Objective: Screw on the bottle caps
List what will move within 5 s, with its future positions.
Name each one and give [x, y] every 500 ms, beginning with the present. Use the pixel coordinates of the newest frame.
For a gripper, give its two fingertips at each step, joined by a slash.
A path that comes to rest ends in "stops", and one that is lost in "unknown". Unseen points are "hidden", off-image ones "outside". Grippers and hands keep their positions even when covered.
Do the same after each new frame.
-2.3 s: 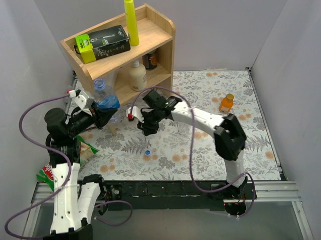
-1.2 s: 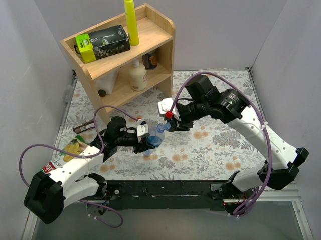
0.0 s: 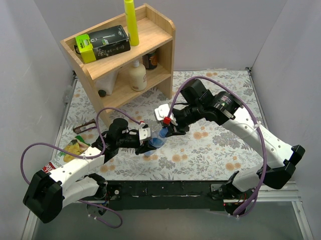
clear bottle with blue label: [155, 142] [155, 141] [155, 139] [153, 136] [154, 139] [155, 142] [155, 139] [151, 136] [147, 140] stops
solid blue bottle cap: [164, 131] [163, 131] [162, 129] [161, 126] [182, 143] [202, 166] [215, 184] stops
robot's left gripper: [156, 144]/[157, 148] [156, 144]/[157, 147] [154, 141]/[155, 144] [149, 138]/[151, 140] [151, 136]/[152, 139] [153, 145]/[153, 149] [151, 143]/[152, 146] [140, 140]/[143, 145] [134, 142]/[141, 153] [137, 136]/[145, 147] [136, 136]/[145, 147]
robot's right gripper: [165, 136]/[163, 129] [165, 135]/[163, 128] [164, 132]/[163, 125] [161, 128]/[163, 123] [162, 121]/[166, 105] [176, 138]/[172, 123] [202, 153]/[200, 145] [215, 174]/[213, 169] [214, 176]/[212, 172] [212, 179]/[210, 176] [211, 180]/[208, 178]

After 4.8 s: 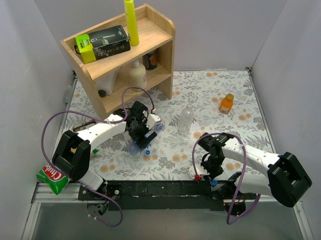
solid blue bottle cap: [214, 182] [213, 182] [202, 169] [180, 123] [172, 106] hidden hidden [167, 120] [168, 128] [169, 137] [170, 145]
robot's left gripper: [136, 136]/[145, 147] [135, 133]/[144, 145] [137, 127]/[147, 137] [156, 109]/[164, 120] [163, 110]/[170, 117] [168, 107]/[172, 111] [170, 109]/[171, 110] [167, 115]/[168, 117] [170, 148]/[170, 151] [169, 140]/[169, 143] [170, 142]/[170, 145]
robot's right gripper: [211, 180]/[209, 178] [214, 184]/[211, 182] [201, 170]/[201, 170] [174, 112]/[174, 112] [173, 102]/[173, 102] [170, 106]/[170, 106] [170, 106]/[170, 106] [187, 108]/[195, 94] [223, 93]/[234, 83] [229, 97]/[241, 87] [228, 100]/[239, 91]

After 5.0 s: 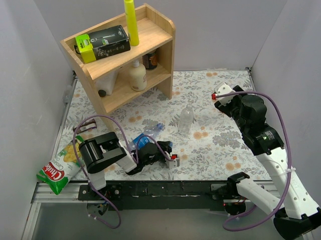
clear bottle with blue label: [145, 139] [145, 139] [145, 139] [145, 139] [145, 139] [145, 139] [145, 138] [146, 136] [146, 128] stops
robot's left gripper: [170, 142]/[170, 145] [171, 139]/[171, 147] [172, 144]/[175, 158] [151, 119]/[161, 135] [129, 135]/[141, 146] [132, 141]/[142, 151] [134, 141]/[143, 149] [132, 144]/[138, 152] [134, 130]/[139, 139] [136, 129]/[141, 138] [138, 128]/[143, 137]
robot's right gripper: [228, 100]/[239, 91] [229, 101]/[240, 93] [230, 101]/[241, 93] [220, 93]/[232, 83] [205, 83]/[217, 73] [202, 84]/[214, 74] [198, 86]/[208, 76] [183, 101]/[188, 89] [166, 106]/[167, 97] [161, 115]/[160, 108] [161, 114]/[161, 112]

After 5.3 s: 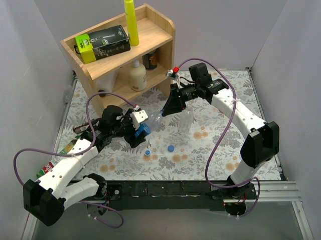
clear bottle with blue label: [147, 127] [148, 128] [141, 126] [134, 123] [130, 123] [126, 123] [125, 122] [130, 127] [143, 139] [151, 146] [152, 145]
solid blue bottle cap: [171, 149] [171, 149] [171, 149] [171, 149] hidden hidden hidden hidden hidden [165, 120] [163, 133]
robot's left gripper: [138, 125]/[146, 139] [141, 130]/[146, 139] [137, 133]/[142, 141] [125, 124]/[133, 132] [124, 128]/[131, 135] [125, 130]/[131, 137] [125, 130]/[132, 138] [126, 130]/[133, 138] [137, 136]/[141, 146] [153, 144]/[155, 155] [155, 144]/[157, 154]
robot's right gripper: [162, 113]/[162, 111] [162, 113]/[162, 111] [170, 104]/[174, 90] [170, 142]/[167, 132] [174, 151]/[168, 142] [173, 151]/[168, 144] [173, 151]/[169, 145] [173, 152]/[170, 147] [171, 126]/[169, 119] [168, 124]/[166, 117] [165, 135]/[161, 128]

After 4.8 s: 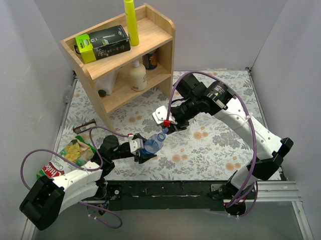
clear bottle with blue label: [152, 145] [152, 145] [151, 146] [149, 144] [147, 140] [147, 140] [148, 138] [152, 141] [153, 143] [151, 141] [150, 137]
solid blue bottle cap: [165, 130] [161, 136] [160, 137] [157, 135] [154, 129] [154, 130] hidden [163, 133] [164, 135] [162, 131] [159, 126]
robot's left gripper: [155, 144]/[157, 155] [155, 143]/[157, 154] [153, 145]/[156, 155] [149, 142]/[153, 152] [143, 141]/[148, 149] [142, 142]/[147, 150] [146, 136]/[151, 144] [150, 144]/[153, 153] [151, 146]/[153, 155] [151, 145]/[153, 155] [146, 140]/[150, 148]
robot's right gripper: [167, 133]/[163, 126] [163, 139]/[159, 132] [164, 139]/[159, 133] [160, 137]/[157, 131] [155, 131]/[155, 126] [155, 131]/[156, 127] [149, 128]/[153, 117] [168, 132]/[161, 116] [170, 138]/[162, 128] [169, 139]/[164, 134] [160, 128]/[158, 123]

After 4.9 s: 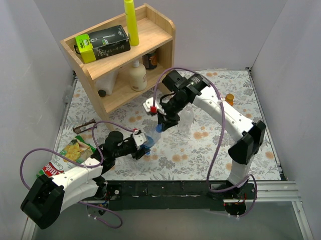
clear bottle with blue label: [150, 139] [152, 139] [154, 143] [155, 145] [155, 145] [153, 141] [148, 131] [151, 138] [155, 143] stops
solid blue bottle cap: [160, 128] [161, 130] [165, 136] [166, 138] [166, 139] hidden [156, 119] [162, 130] [167, 137] stops
robot's left gripper: [147, 141]/[151, 149] [142, 137]/[148, 144] [147, 146]/[149, 155] [149, 147]/[151, 157] [150, 147]/[151, 156] [148, 142]/[151, 150] [138, 133]/[144, 140] [143, 142]/[146, 151] [147, 146]/[147, 155] stops
robot's right gripper: [161, 130]/[159, 125] [156, 122]/[157, 117] [171, 137]/[164, 123] [171, 140]/[164, 130] [171, 141]/[165, 134] [165, 132]/[161, 127] [154, 120]/[155, 116] [174, 125]/[169, 110] [172, 139]/[167, 129] [172, 139]/[166, 131] [172, 140]/[167, 134]

